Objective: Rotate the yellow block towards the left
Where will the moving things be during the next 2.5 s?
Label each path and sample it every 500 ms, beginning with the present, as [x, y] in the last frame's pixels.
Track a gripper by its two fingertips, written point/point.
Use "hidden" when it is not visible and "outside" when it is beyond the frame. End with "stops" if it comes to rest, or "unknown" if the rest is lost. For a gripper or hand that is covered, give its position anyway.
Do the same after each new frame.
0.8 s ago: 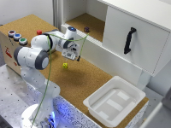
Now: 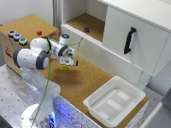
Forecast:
gripper: [68, 63]/[59, 62] [70, 64]/[61, 63] [70, 64]/[62, 64] [69, 62]/[65, 62] stops

